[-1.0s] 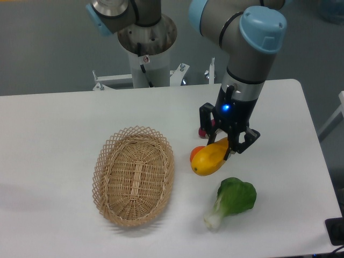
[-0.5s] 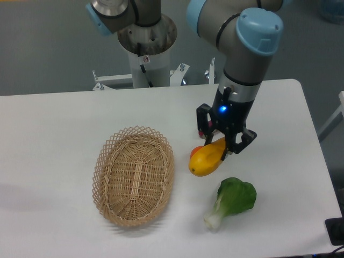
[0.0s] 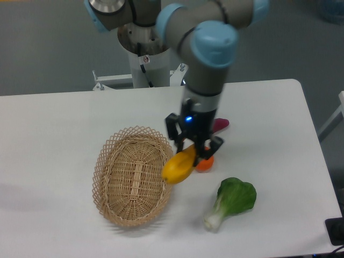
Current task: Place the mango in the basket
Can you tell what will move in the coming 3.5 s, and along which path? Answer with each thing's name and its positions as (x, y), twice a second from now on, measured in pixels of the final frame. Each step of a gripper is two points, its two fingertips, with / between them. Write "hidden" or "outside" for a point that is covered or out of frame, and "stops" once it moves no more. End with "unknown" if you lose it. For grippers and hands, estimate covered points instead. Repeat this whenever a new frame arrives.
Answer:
yellow mango: (180, 165) (144, 177) (133, 183) (131, 183) stops
black two-finger gripper: (179, 153)/(197, 164) (142, 165)/(157, 175) (131, 173)/(144, 182) (128, 173)/(141, 183) (125, 173)/(146, 186) (146, 170)/(177, 188) (194, 144)/(226, 166) (219, 127)/(250, 149)

